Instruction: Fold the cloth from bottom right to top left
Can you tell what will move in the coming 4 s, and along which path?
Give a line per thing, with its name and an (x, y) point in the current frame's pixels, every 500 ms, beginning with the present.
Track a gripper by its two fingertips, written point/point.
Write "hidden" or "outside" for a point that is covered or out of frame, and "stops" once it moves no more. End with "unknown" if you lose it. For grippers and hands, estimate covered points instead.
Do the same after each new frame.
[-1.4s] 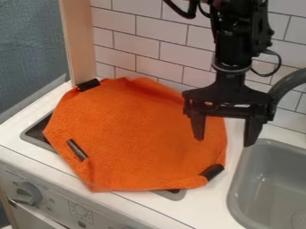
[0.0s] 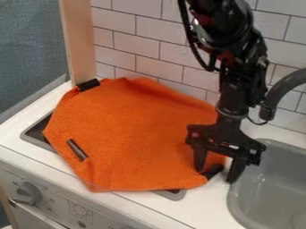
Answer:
orange cloth: (135, 135) (137, 137) (140, 139) (135, 139) (129, 137) (123, 129) stops
black robot gripper: (199, 171)/(230, 182) (207, 172)/(224, 179) (213, 176)/(221, 179) (208, 158)/(216, 160) (179, 139)/(187, 141) (160, 110)/(168, 111) (151, 108)/(159, 108) (138, 109)/(166, 112) (133, 109)/(170, 113)

